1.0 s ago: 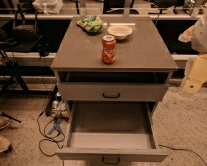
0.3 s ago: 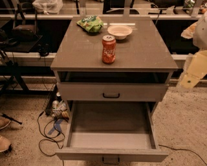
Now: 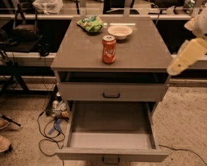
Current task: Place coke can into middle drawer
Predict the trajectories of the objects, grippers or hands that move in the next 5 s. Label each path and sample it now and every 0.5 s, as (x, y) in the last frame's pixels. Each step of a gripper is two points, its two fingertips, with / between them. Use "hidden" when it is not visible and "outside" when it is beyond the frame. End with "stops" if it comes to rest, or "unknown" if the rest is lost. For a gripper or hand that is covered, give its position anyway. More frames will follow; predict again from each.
red coke can: (109, 49) (109, 49) (109, 49) (109, 49) (109, 49) (109, 49) (109, 49) (116, 52) (135, 61) (140, 68) (135, 74)
robot gripper: (171, 72)/(170, 65) (147, 48)/(149, 42) (136, 40)/(139, 34) (127, 41)/(131, 34) (112, 44)/(116, 37) (99, 46)/(105, 38) (98, 46)/(105, 38) (106, 49)/(112, 41) (125, 57)/(131, 48) (129, 64)/(135, 55) (124, 71)/(129, 62)

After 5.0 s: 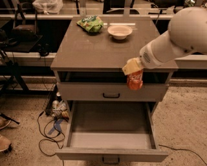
red coke can: (135, 74) (122, 101) (118, 110) (113, 114) (105, 121) (99, 124) (96, 126) (94, 128) (92, 131) (93, 131) (94, 131)
robot gripper: (124, 71)/(129, 62) (111, 100)/(115, 90) (108, 110)/(111, 100) (103, 114)/(106, 105) (97, 120)/(100, 112) (92, 122)/(95, 115) (89, 124)/(93, 118) (87, 127)/(91, 120) (85, 129)/(89, 123) (86, 131)/(88, 125) (87, 132)/(86, 127)

